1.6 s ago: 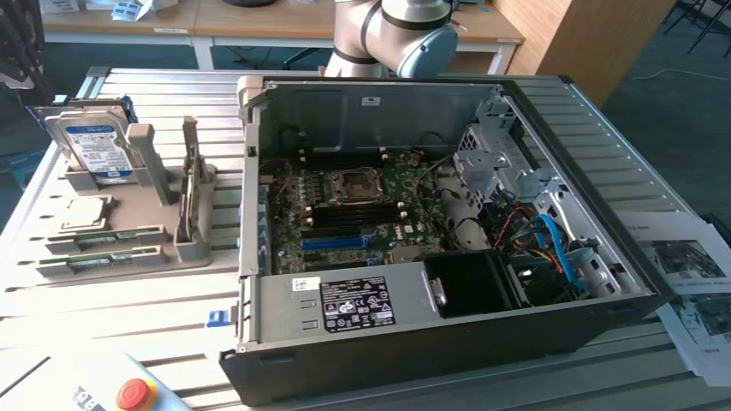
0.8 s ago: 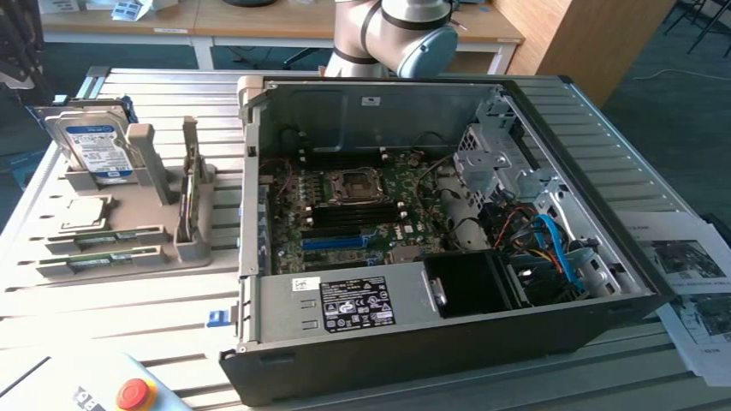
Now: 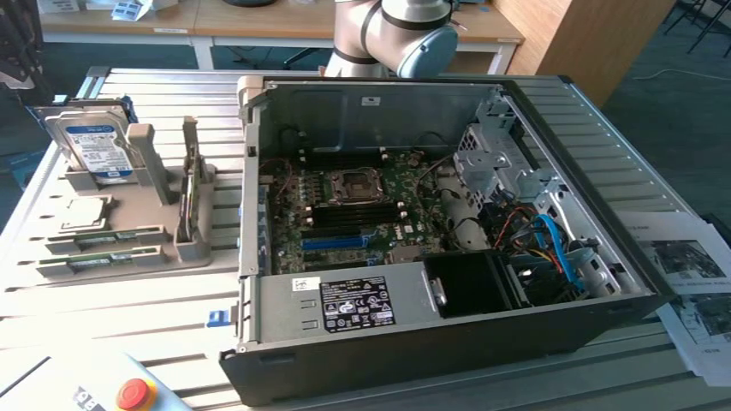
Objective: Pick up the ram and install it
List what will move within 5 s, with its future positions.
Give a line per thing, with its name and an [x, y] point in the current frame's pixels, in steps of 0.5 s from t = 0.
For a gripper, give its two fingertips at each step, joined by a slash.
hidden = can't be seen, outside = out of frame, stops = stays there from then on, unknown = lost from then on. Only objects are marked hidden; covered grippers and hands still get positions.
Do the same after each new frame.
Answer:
gripper: [42, 103]/[42, 103] [42, 103]/[42, 103] [42, 103]/[42, 103] [42, 103]/[42, 103] [42, 103]/[42, 103] [41, 105]/[41, 105] [38, 110]/[38, 110] [35, 115]/[35, 115] stops

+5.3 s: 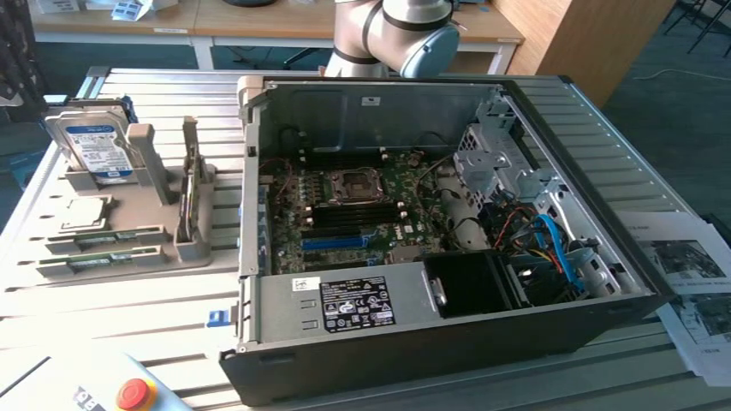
gripper: [35, 115]/[33, 119] [36, 112]/[31, 121] [37, 112]/[31, 121] [36, 113]/[31, 121] [34, 116]/[29, 125] [33, 119]/[27, 128] [33, 119]/[27, 128] [34, 121]/[28, 130] [35, 124]/[30, 133] [38, 127]/[33, 136] [41, 133]/[36, 142]

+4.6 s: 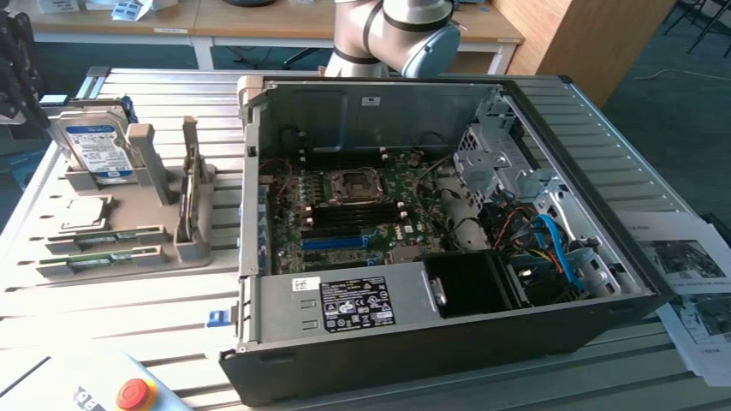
gripper: [38, 128]/[33, 137] [42, 134]/[37, 143] [46, 140]/[41, 149] [50, 146]/[45, 155] [54, 152]/[49, 161] [57, 158]/[53, 167] [61, 164]/[57, 173] [65, 170]/[61, 179] [69, 176]/[65, 185] [78, 191]/[75, 200] [83, 199]/[79, 207]

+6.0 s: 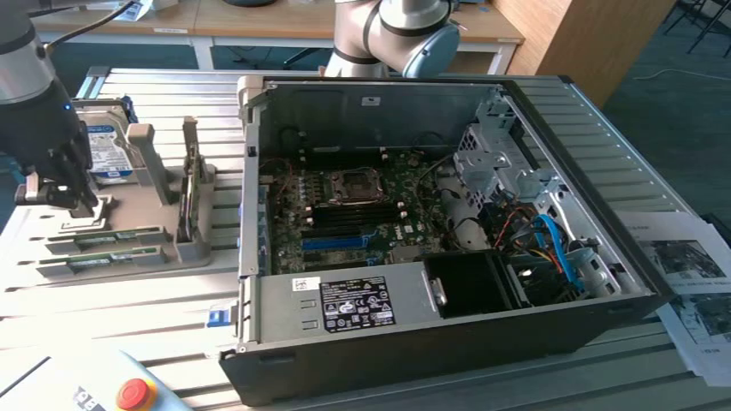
gripper: [88, 207]/[85, 216] [90, 210]/[87, 218] [90, 210]/[87, 219] [89, 213]/[86, 222] [87, 218]/[84, 227] [86, 221]/[83, 229] [86, 221]/[83, 229] [89, 221]/[86, 230] [94, 221]/[90, 230] [98, 221]/[95, 230] [102, 221]/[99, 230]

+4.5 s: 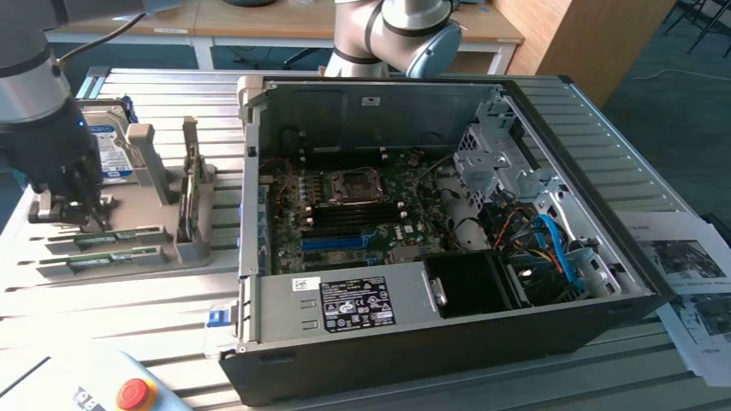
gripper: [98, 221]/[95, 230] [102, 221]/[99, 230] [102, 221]/[99, 230] [103, 223]/[100, 232] [105, 225]/[102, 234] [106, 228]/[103, 237] [107, 229]/[104, 238] [106, 231]/[103, 240] [105, 234]/[102, 243] stops

